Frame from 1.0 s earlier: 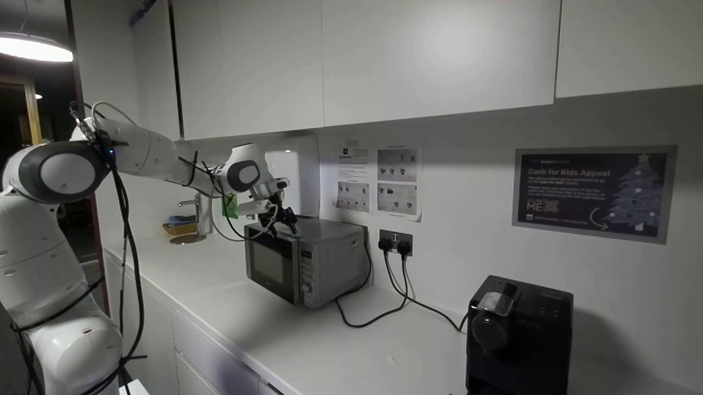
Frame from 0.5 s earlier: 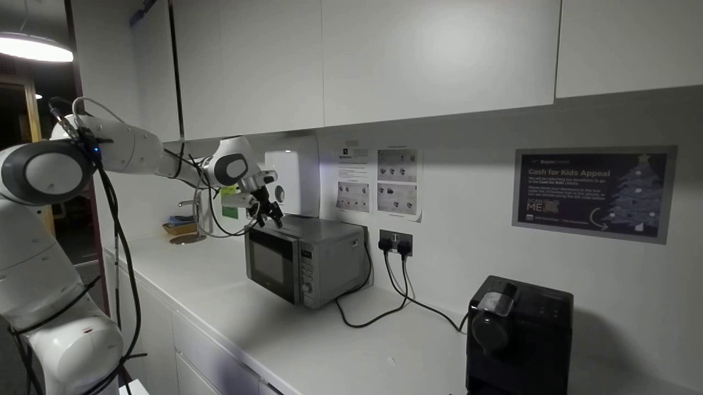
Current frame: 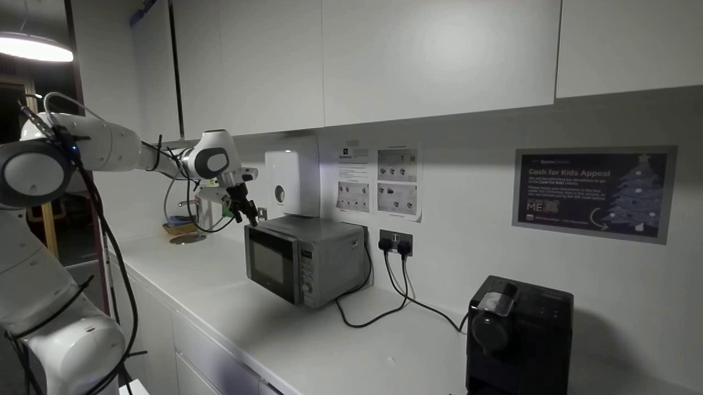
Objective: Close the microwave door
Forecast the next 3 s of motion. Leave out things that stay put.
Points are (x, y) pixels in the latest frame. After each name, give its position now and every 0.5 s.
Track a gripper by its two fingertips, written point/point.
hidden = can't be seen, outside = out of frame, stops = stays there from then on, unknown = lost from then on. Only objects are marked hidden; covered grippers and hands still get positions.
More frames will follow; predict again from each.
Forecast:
gripper: (255, 227)/(241, 223) (232, 231)/(218, 227) (217, 234)/(203, 230) (211, 236)/(198, 232) (210, 241)/(199, 234) (209, 246)/(199, 238) (209, 246)/(199, 239)

